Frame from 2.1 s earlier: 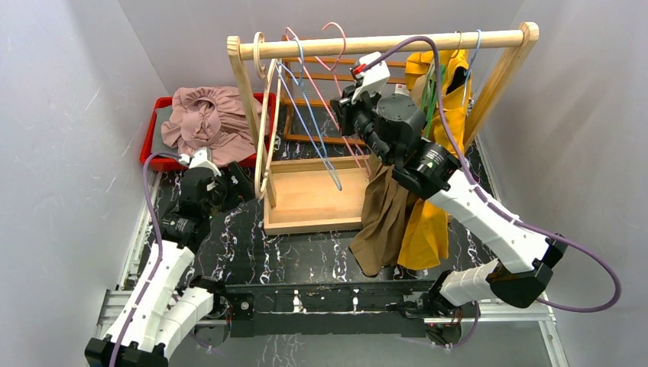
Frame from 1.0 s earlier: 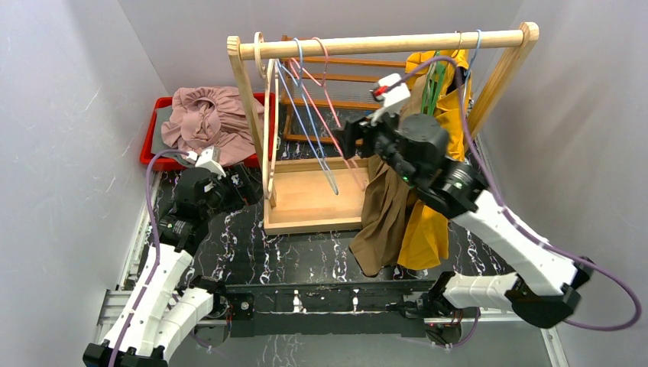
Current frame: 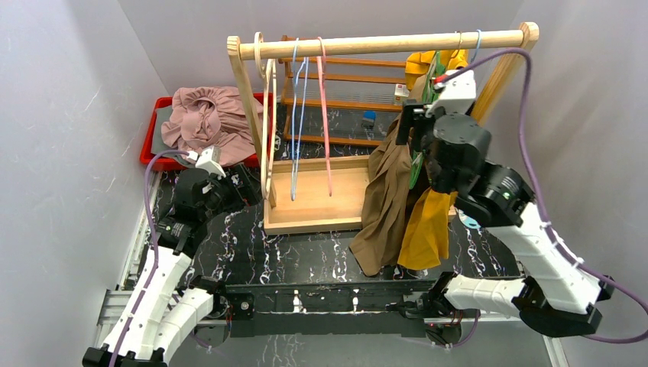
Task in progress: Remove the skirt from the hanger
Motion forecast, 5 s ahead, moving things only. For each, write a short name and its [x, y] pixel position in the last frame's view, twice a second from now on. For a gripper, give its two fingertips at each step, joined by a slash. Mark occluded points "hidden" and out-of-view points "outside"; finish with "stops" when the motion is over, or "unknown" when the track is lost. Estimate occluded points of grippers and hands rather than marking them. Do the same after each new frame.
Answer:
brown skirt: [393, 193] [389, 191] [387, 181] [384, 181] [381, 185] [378, 189] [374, 193] [371, 197] [367, 200] [364, 204] [361, 208]
green hanger: [427, 114] [418, 110] [415, 108] [409, 118] [401, 130] [394, 143] [386, 156] [378, 168] [371, 181] [363, 193] [356, 206]
robot's left gripper: [243, 194]/[268, 186] [243, 194]/[268, 186] [245, 194]/[269, 187] [246, 194]/[270, 186] [248, 195]/[272, 187] [262, 200]/[282, 194] [282, 197]/[291, 197] [287, 205]/[294, 204] [282, 201]/[288, 200] [285, 201]/[288, 200] [277, 200]/[278, 200]
robot's right gripper: [404, 113]/[437, 113] [407, 104]/[427, 105] [415, 102]/[417, 102] [402, 108]/[404, 107] [407, 121]/[408, 120] [393, 170]/[394, 169] [358, 219]/[359, 218] [350, 216]/[350, 215] stops

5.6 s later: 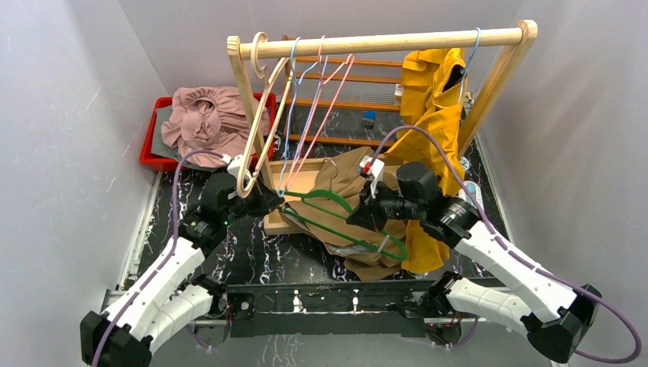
robot's left gripper: [283, 198]/[284, 198] [285, 202]/[286, 202] [283, 207]/[284, 207] [280, 206]/[281, 206] [278, 204]/[279, 204] [270, 201]/[271, 201] [273, 199]/[274, 199] [266, 202]/[268, 202] [273, 194]/[282, 194] [285, 197]/[291, 197] [278, 205]/[288, 205]
robot's right gripper: [346, 220]/[346, 219] [329, 219]/[333, 214] [325, 215]/[331, 208] [322, 209]/[322, 208] [319, 206]/[319, 206] [322, 206]/[322, 206] [316, 206]/[316, 206] [321, 209]/[321, 209] [329, 208]/[329, 208] [326, 204]/[326, 204] [326, 201]/[326, 201]

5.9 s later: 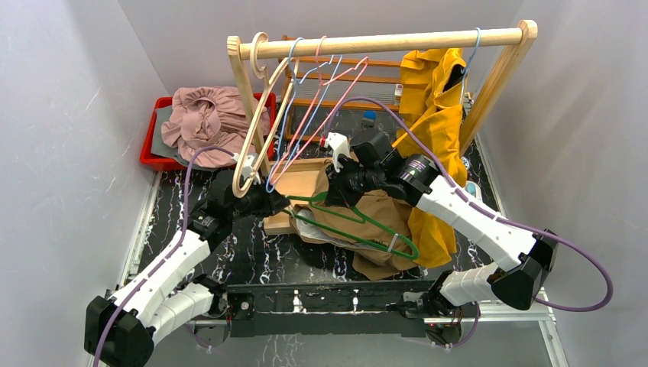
robot's left gripper: [285, 201]/[289, 201] [287, 197]/[288, 197] [279, 196]/[280, 196] [278, 192]/[279, 192] [270, 189]/[273, 188] [285, 199]/[292, 200] [287, 197]/[291, 197] [287, 196]/[288, 196] [279, 191]/[280, 191] [282, 200]/[296, 200] [288, 197]/[293, 198]

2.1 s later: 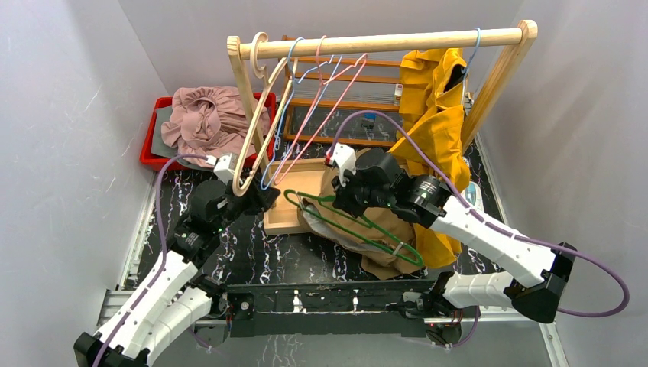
green hanger: [355, 226] [353, 225] [351, 224] [349, 223] [347, 221] [345, 220] [343, 219] [343, 217] [342, 215] stops
robot's left gripper: [269, 191]/[279, 190] [286, 199]/[292, 199] [287, 197]/[291, 197] [286, 196]/[287, 196] [280, 192]/[282, 192] [283, 199]/[294, 199] [288, 196]/[294, 197] [288, 192]/[296, 193] [289, 192]/[291, 192] [287, 206]/[288, 206] [283, 203]/[284, 203]
robot's right gripper: [334, 202]/[335, 202] [327, 199]/[327, 198] [324, 201]/[324, 200] [325, 201]/[325, 201] [329, 213]/[329, 212] [326, 202]/[326, 202] [323, 193]/[323, 193] [322, 194]/[322, 194] [321, 195]/[321, 195] [327, 209]/[327, 209] [331, 207]/[331, 207]

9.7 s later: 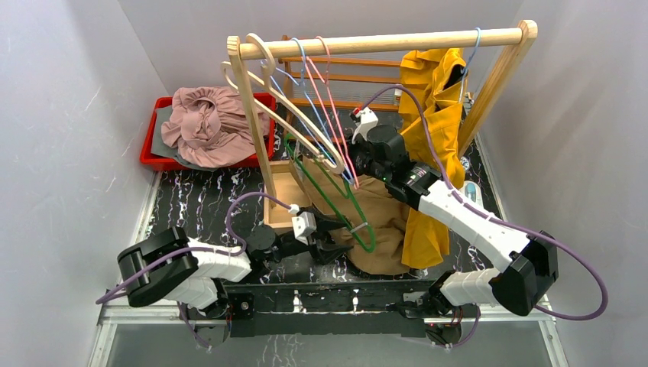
green hanger: [335, 192] [336, 190] [336, 189] [340, 185] [344, 180] [349, 174] [357, 182] [369, 214] [363, 220] stops
wooden hanger: [282, 109] [281, 114] [279, 119] [278, 120] [276, 120] [276, 120] [276, 120] [275, 120] [273, 120] stops
robot's left gripper: [347, 224]/[353, 244] [361, 225]/[363, 233] [363, 225]/[364, 230] [369, 221]/[369, 223] [367, 222]/[368, 223] [360, 222]/[361, 222] [359, 237]/[359, 238] [332, 226]/[347, 251] [288, 219]/[307, 224] [290, 211]/[302, 210] [296, 204]/[305, 203]
robot's right gripper: [328, 161]/[328, 161] [327, 161]/[328, 161] [327, 163]/[327, 162] [331, 159]/[331, 159] [345, 149]/[346, 149] [348, 140]/[348, 140] [348, 132]/[348, 132] [339, 160]/[339, 160] [340, 196]/[340, 196] [333, 197]/[333, 197] [331, 196]/[331, 196]

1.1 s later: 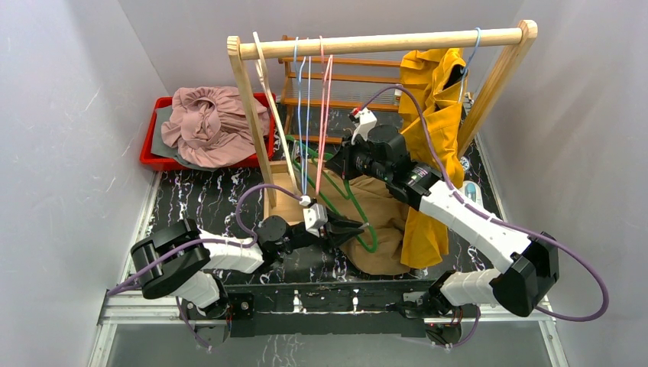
green hanger: [336, 189] [341, 184] [345, 179] [350, 172] [360, 189] [367, 216] [363, 220] [363, 221] [362, 222] [361, 223] [358, 226]
wooden hanger: [278, 120] [277, 120] [276, 120] [276, 120] [276, 120] [275, 120] [272, 120] [269, 122] stops
robot's left gripper: [363, 225]/[364, 229] [369, 221]/[369, 222] [366, 221]/[366, 222] [359, 222]/[359, 223] [358, 235]/[358, 236] [325, 230]/[341, 253] [286, 214]/[304, 217] [291, 209]/[304, 208] [296, 203]/[306, 202] [296, 200]/[304, 199] [297, 200]/[301, 199]
robot's right gripper: [327, 163]/[327, 163] [333, 158]/[333, 158] [348, 147]/[348, 147] [347, 140]/[347, 140] [347, 133]/[347, 133] [340, 169]/[340, 169] [339, 197]/[339, 197] [333, 198]/[333, 197] [330, 197]/[330, 197] stops

